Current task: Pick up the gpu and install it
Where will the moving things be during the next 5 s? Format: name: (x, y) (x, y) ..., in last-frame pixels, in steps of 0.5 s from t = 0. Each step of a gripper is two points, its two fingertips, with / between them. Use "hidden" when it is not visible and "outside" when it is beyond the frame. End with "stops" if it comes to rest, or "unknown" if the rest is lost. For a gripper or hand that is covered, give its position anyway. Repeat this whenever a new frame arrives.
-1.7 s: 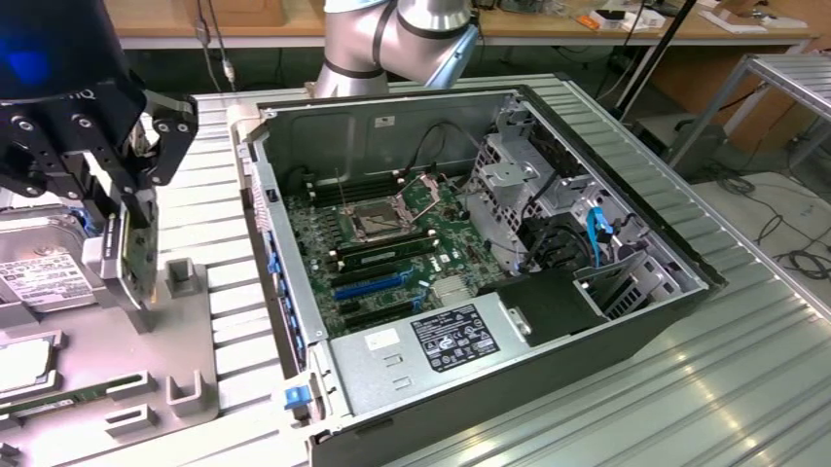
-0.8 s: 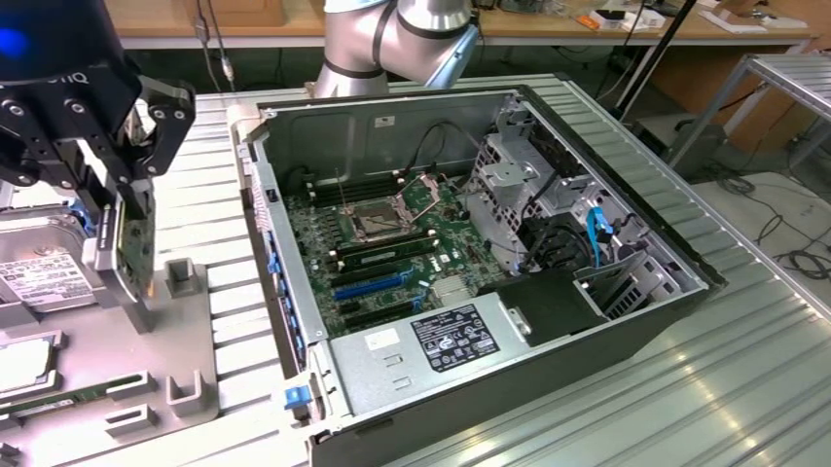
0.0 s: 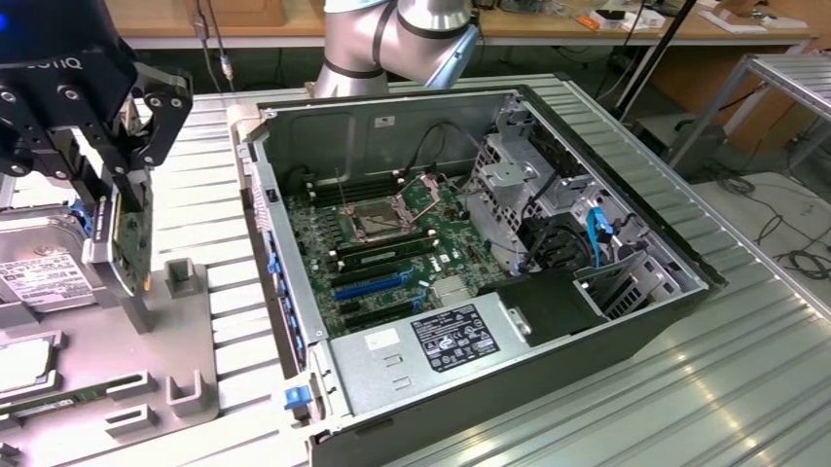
graphics card: (125, 221) (123, 216) (121, 212) (120, 208) (120, 208) (122, 207) (125, 206) (130, 205) (136, 205) (141, 204) (147, 203)
gripper: (132, 200)/(104, 203) (131, 199)/(103, 202) (128, 192)/(99, 195) (125, 185)/(96, 188) (125, 185)/(96, 188) (128, 185)/(98, 187) (131, 184)/(102, 187) (137, 183)/(108, 186) (142, 183)/(113, 185) (149, 182)/(120, 185) (154, 181)/(126, 184)

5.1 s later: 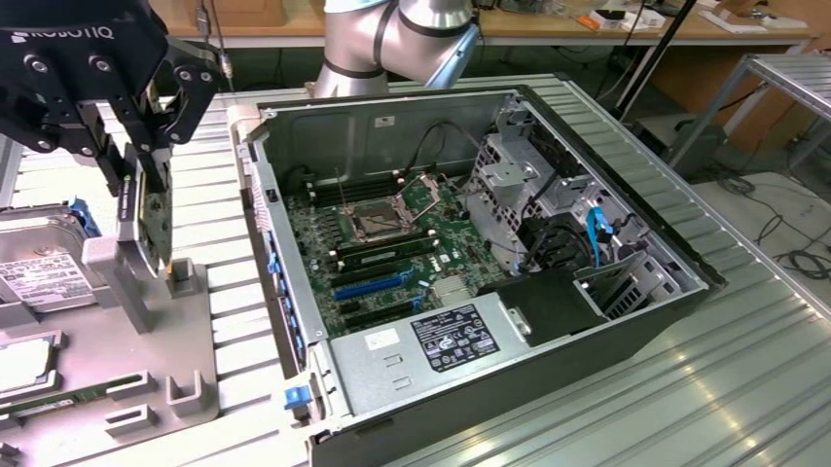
graphics card: (148, 202) (156, 201) (163, 199) (171, 198) (179, 196) (188, 195) (198, 193) (209, 191) (218, 190) (226, 188) (234, 186)
gripper: (155, 181)/(127, 184) (162, 180)/(134, 183) (167, 180)/(140, 182) (174, 179)/(146, 181) (187, 177)/(160, 179) (198, 175)/(172, 178) (208, 174)/(182, 177) (217, 173)/(191, 175) (226, 172)/(201, 174) (234, 171)/(209, 173) (241, 170)/(217, 172)

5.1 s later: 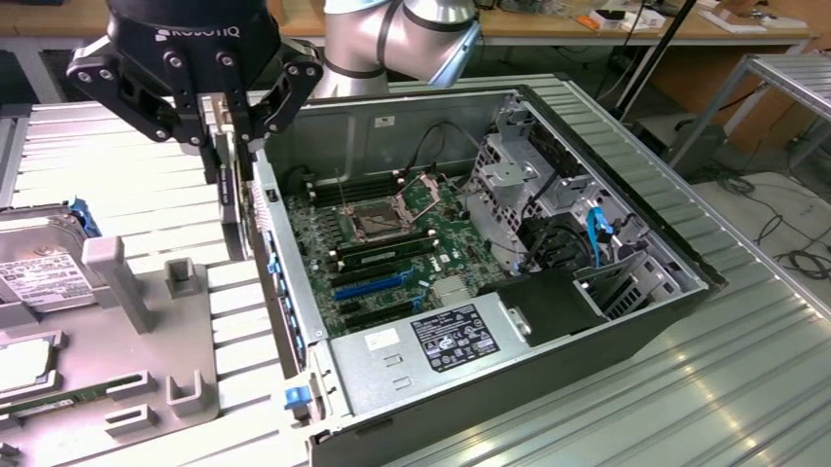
graphics card: (235, 185) (242, 185) (250, 184) (259, 182) (268, 181) (277, 179) (287, 178) (296, 177) (306, 175) (316, 174) (325, 172)
gripper: (244, 170)/(219, 172) (251, 169)/(227, 171) (259, 168)/(235, 170) (269, 166)/(245, 168) (277, 165)/(253, 167) (286, 164)/(263, 166) (295, 163)/(272, 165) (303, 162)/(280, 164) (311, 161)/(289, 163) (323, 159)/(301, 161) (331, 158)/(309, 160)

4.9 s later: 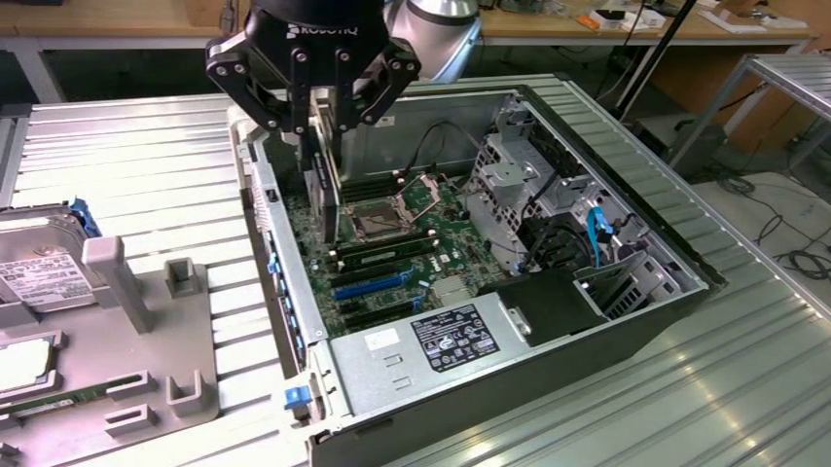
graphics card: (323, 173) (333, 171) (343, 169) (352, 168) (362, 167) (371, 166) (380, 164) (390, 163) (399, 161) (405, 160) (413, 159)
gripper: (329, 159)/(308, 160) (337, 158)/(315, 159) (348, 156)/(327, 158) (356, 155)/(335, 157) (367, 154)/(346, 155) (375, 153)/(355, 154) (383, 152)/(364, 153) (395, 150)/(375, 152) (402, 149)/(383, 151) (411, 148)/(392, 150) (418, 147)/(399, 149)

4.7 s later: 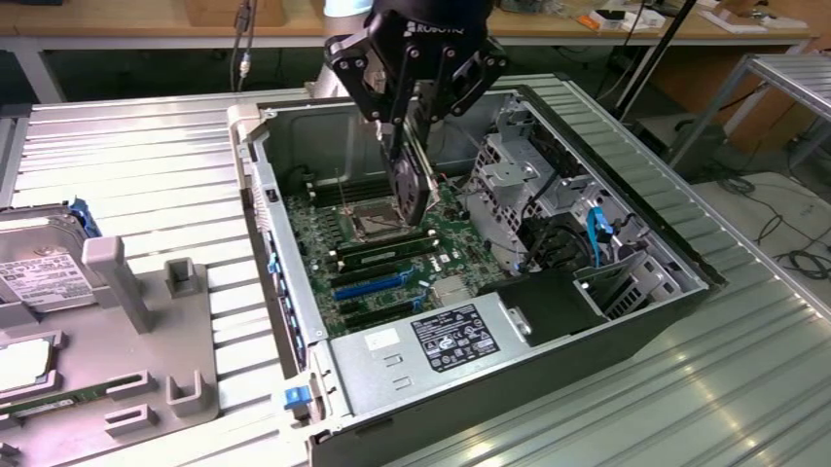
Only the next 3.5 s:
graphics card: (408, 160) (417, 158) (426, 157) (435, 156) (444, 154) (453, 153) (462, 152) (469, 150)
gripper: (413, 148)/(395, 149) (422, 147)/(403, 148) (433, 145)/(415, 147) (441, 144)/(423, 146) (453, 143)/(436, 144) (463, 141)/(445, 143) (473, 140)/(457, 141) (478, 139)/(461, 141)

